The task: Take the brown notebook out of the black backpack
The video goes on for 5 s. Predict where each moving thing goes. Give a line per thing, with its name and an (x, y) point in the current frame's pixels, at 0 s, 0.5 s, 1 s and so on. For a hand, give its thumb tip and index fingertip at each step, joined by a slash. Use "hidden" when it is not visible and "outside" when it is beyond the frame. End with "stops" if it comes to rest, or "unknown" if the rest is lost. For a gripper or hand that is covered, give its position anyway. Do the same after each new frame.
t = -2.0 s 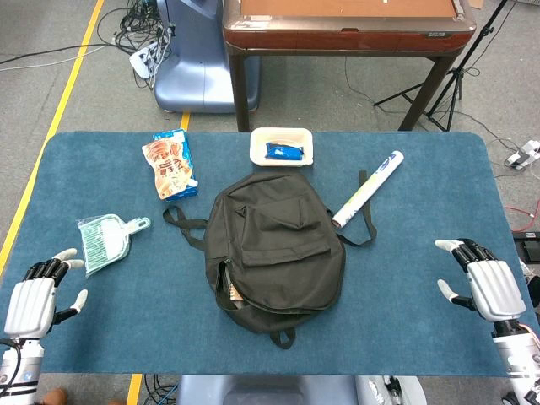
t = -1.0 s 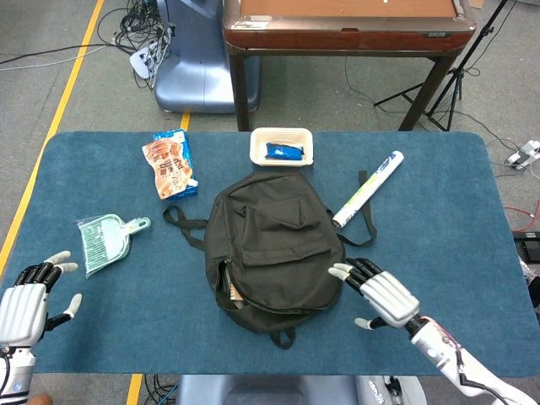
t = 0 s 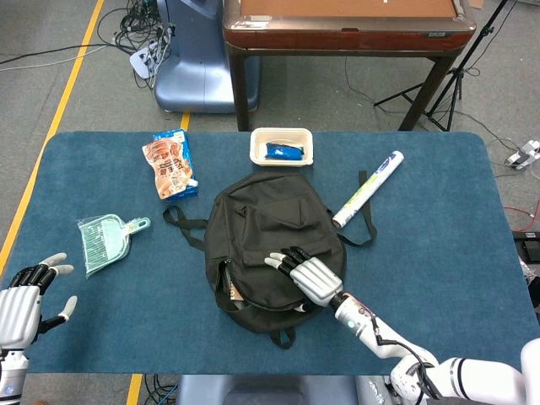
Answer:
brown spiral notebook: (261, 274) (261, 274) (261, 274) (261, 274) (261, 274) (261, 274) (261, 274) (259, 272) (258, 267) (256, 260) (260, 260)
left robot hand: (75, 297)/(73, 268) (79, 296)/(76, 267) (87, 291)/(86, 263) (128, 281)/(132, 258) (209, 301)/(217, 282) (246, 305)/(256, 292) (243, 293)/(257, 281) (236, 292)/(261, 272) (235, 286)/(261, 264) (232, 278)/(256, 257) (239, 278)/(264, 257)
right robot hand: (295, 309)/(265, 261) (303, 300)/(276, 255) (305, 288)/(285, 262) (302, 262)/(291, 237) (306, 237)/(299, 210) (302, 231)/(294, 203) (301, 234)/(292, 205) (303, 239)/(294, 209) (304, 245)/(295, 214) (305, 250)/(294, 219) (307, 251)/(296, 220)

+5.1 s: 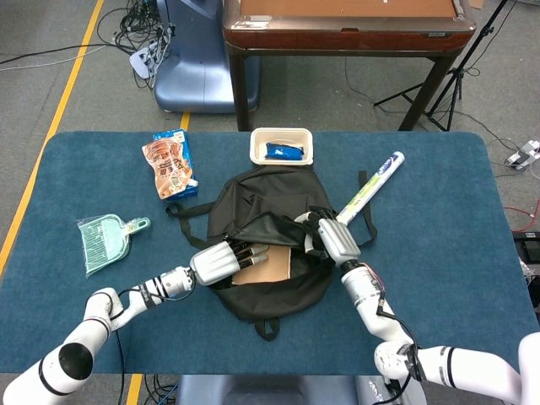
black backpack: (271, 242) (271, 242) (271, 242) (275, 244) (278, 246) (281, 247) stops
brown spiral notebook: (262, 260) (267, 258) (266, 258) (272, 260) (278, 262) (285, 263) (285, 265) (281, 263) (261, 256) (227, 239) (224, 230)
left robot hand: (240, 278)/(267, 257) (248, 274)/(275, 251) (248, 276)/(273, 255) (256, 281)/(286, 256) (259, 286)/(282, 257) (264, 286)/(277, 267) (267, 288)/(277, 274) (258, 276)/(264, 262) (228, 258)/(235, 248) (208, 231)/(212, 220) (224, 221)/(227, 208)
right robot hand: (307, 251)/(296, 220) (311, 250)/(300, 219) (311, 251)/(300, 221) (315, 251)/(302, 221) (316, 251)/(303, 221) (318, 248)/(305, 218) (323, 246)/(309, 217) (327, 249)/(313, 220) (325, 266)/(312, 228) (338, 289)/(324, 237) (359, 292)/(349, 232)

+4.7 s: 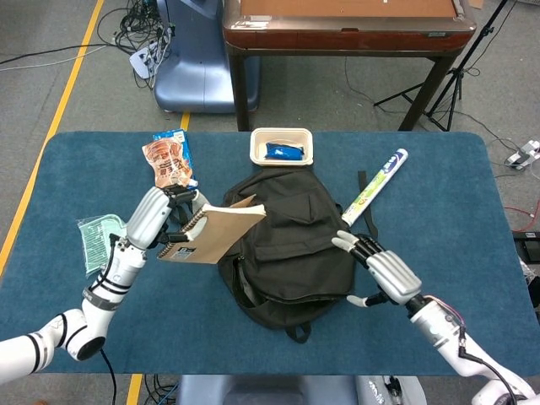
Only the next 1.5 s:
brown spiral notebook: (213, 232) (232, 229) (251, 234) (262, 262)
left robot hand: (204, 219)/(208, 208) (237, 221)/(240, 208) (262, 229)/(266, 211) (256, 254)/(267, 219)
right robot hand: (348, 298)/(332, 240) (366, 288)/(360, 227) (382, 279)/(382, 216) (385, 279)/(385, 215)

